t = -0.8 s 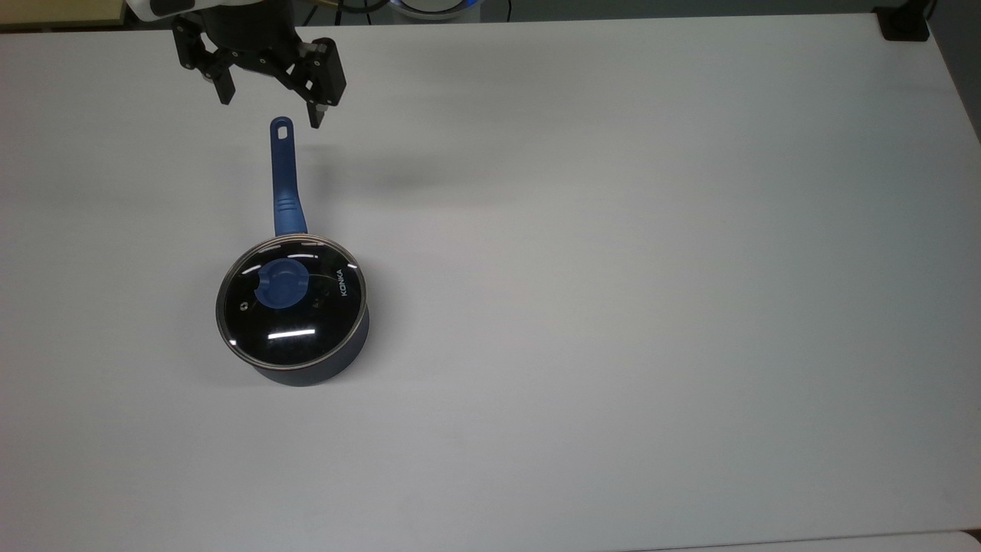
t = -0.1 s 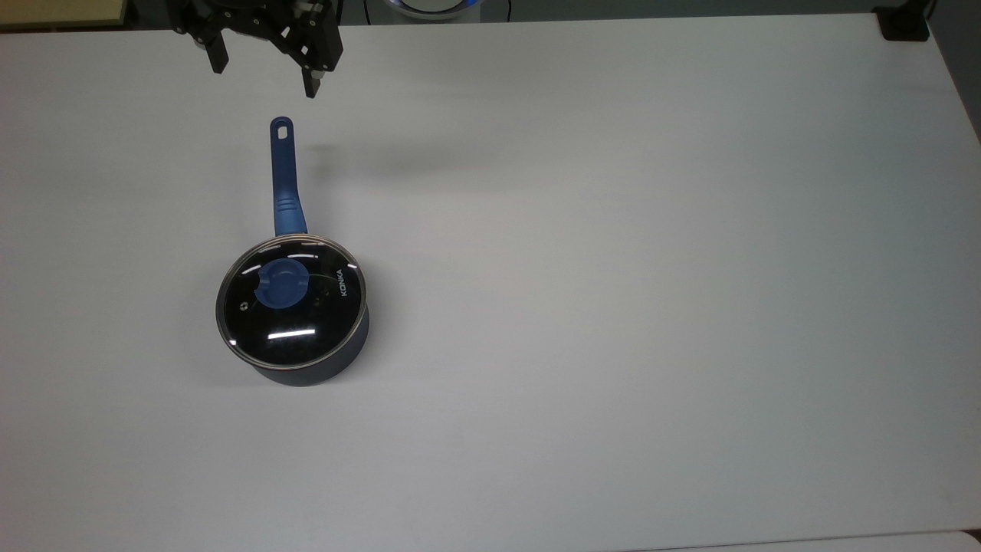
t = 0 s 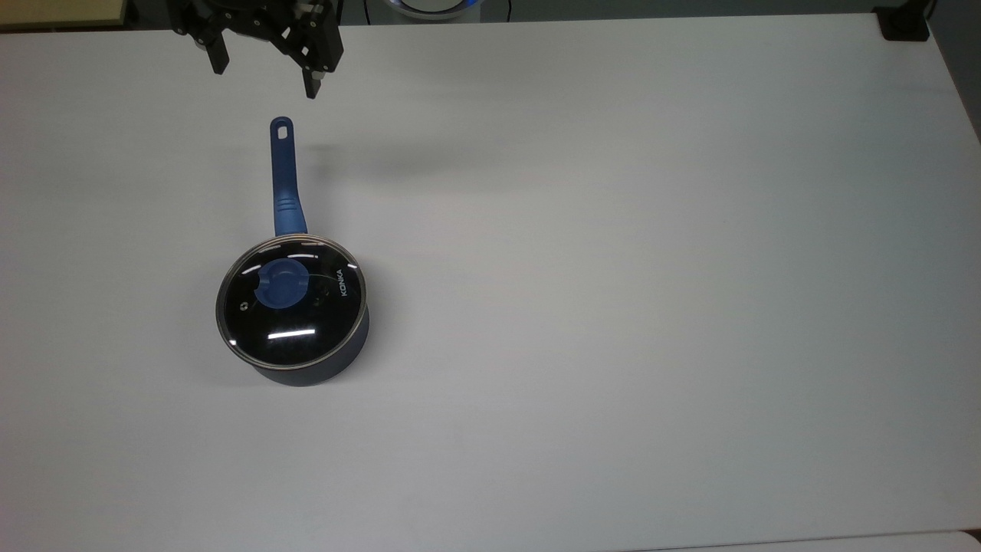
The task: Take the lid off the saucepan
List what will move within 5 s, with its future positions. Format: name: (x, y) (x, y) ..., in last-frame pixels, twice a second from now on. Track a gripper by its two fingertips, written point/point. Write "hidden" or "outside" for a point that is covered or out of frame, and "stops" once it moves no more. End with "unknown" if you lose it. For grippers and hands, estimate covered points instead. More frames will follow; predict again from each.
glass lid with blue knob: (290, 301) (290, 301) (290, 301) (290, 301) (290, 301) (289, 301) (284, 301) (279, 301) (271, 298) (312, 295) (396, 273)
gripper: (226, 70)/(309, 92) (231, 91)/(314, 111) (234, 151)/(317, 170) (243, 232)/(323, 247) (245, 273)/(322, 286) (233, 277)/(307, 289) (241, 283)/(303, 292) (248, 287)/(297, 293) (240, 286)/(291, 292) (248, 274)/(302, 279) (374, 269)/(430, 267)

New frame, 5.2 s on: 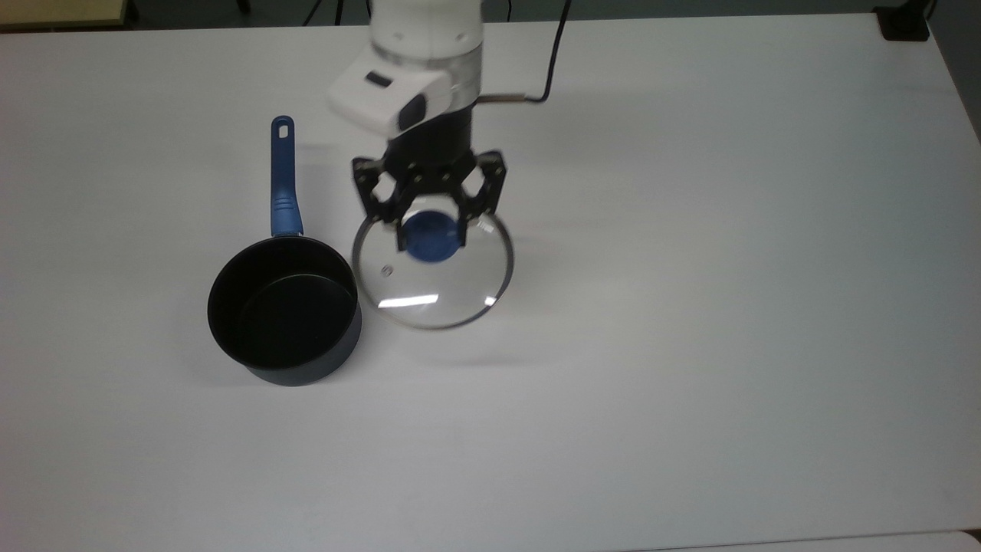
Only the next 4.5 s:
glass lid with blue knob: (432, 259) (467, 180) (469, 157) (471, 170) (473, 188) (473, 198) stops
gripper: (403, 245)/(458, 241) (442, 168)/(491, 162) (448, 148)/(493, 141) (452, 162)/(494, 154) (456, 186)/(497, 178) (455, 192)/(495, 184) (455, 195)/(494, 187) (448, 192)/(499, 181) (429, 159)/(495, 148) (402, 102)/(479, 100)

